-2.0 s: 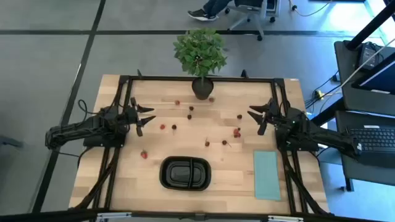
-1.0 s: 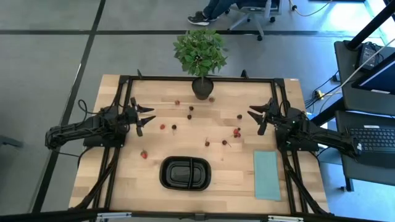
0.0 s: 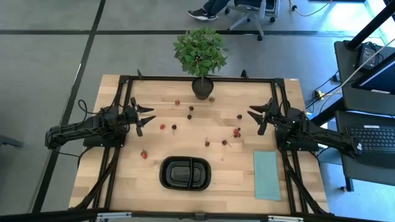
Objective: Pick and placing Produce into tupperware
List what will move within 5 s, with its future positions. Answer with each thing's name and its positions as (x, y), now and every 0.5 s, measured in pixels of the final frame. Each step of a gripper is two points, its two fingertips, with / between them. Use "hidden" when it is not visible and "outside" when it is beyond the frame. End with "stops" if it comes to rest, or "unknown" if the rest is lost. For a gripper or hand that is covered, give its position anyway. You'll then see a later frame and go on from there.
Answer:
robot's right gripper: (248, 112)/(250, 107) (248, 112)/(250, 107) (248, 112)/(250, 107) (248, 112)/(250, 107) (248, 112)/(250, 107) (248, 111)/(250, 107) (248, 111)/(249, 108) (248, 111)/(249, 108) (248, 111)/(249, 108) (247, 120)/(247, 115) (249, 122)/(248, 116)

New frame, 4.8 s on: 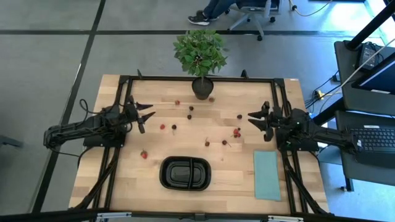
robot's right gripper: (249, 120)/(248, 115) (243, 124)/(243, 118) (229, 133)/(228, 128) (217, 139)/(216, 133) (211, 143)/(210, 137) (210, 144)/(209, 139) (208, 145)/(206, 136) (207, 145)/(205, 134) (207, 147)/(205, 136) (203, 150)/(202, 140) (204, 149)/(204, 141)

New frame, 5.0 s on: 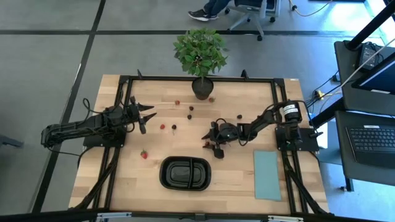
red cherry: (207, 144) (207, 144) (207, 144) (207, 144) (207, 142) (197, 143) (189, 148) (185, 157) (182, 164) (183, 165) hidden
robot's right gripper: (204, 149)/(204, 141) (206, 149)/(205, 142) (209, 149)/(208, 142) (208, 148)/(207, 141) (206, 145)/(206, 142) (196, 145)/(195, 141) (186, 147)/(185, 143) (181, 160)/(179, 156) (183, 168)/(182, 165) (185, 169)/(184, 166) (185, 167)/(182, 159)

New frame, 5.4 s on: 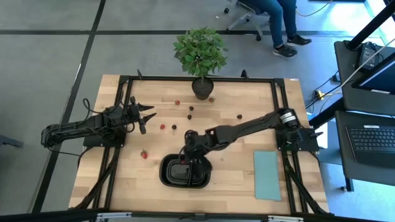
robot's left gripper: (154, 107)/(156, 113) (154, 108)/(157, 114) (155, 108)/(157, 116) (155, 108)/(157, 116) (158, 115)/(159, 124) (159, 118)/(161, 127) (161, 120)/(163, 128) (162, 121)/(164, 130) stops
robot's right gripper: (193, 162)/(190, 153) (215, 145)/(214, 136) (224, 146)/(224, 138) (222, 145)/(222, 137) (220, 142)/(219, 133) stops

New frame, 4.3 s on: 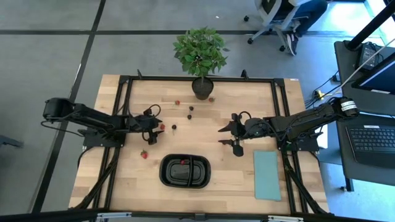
red raspberry: (162, 127) (162, 127) (162, 127) (162, 127) (162, 127) (162, 127) (162, 127) (168, 131) (172, 144) (175, 158) (177, 164)
robot's left gripper: (163, 122)/(164, 131) (163, 123)/(165, 131) (163, 124)/(165, 131) (164, 124)/(165, 130) (164, 124)/(165, 130) (164, 124)/(165, 130) (164, 125)/(165, 129) (169, 128)/(169, 132) (177, 144)/(176, 149) (177, 158)/(175, 162) (179, 162)/(177, 166)

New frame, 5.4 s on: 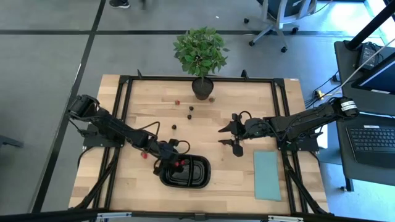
robot's left gripper: (179, 162)/(177, 166) (180, 160)/(178, 165) (181, 158)/(178, 165) (175, 136)/(173, 144) (164, 133)/(164, 140) (141, 136)/(146, 141) (139, 145)/(145, 148) (141, 151)/(147, 155) stops

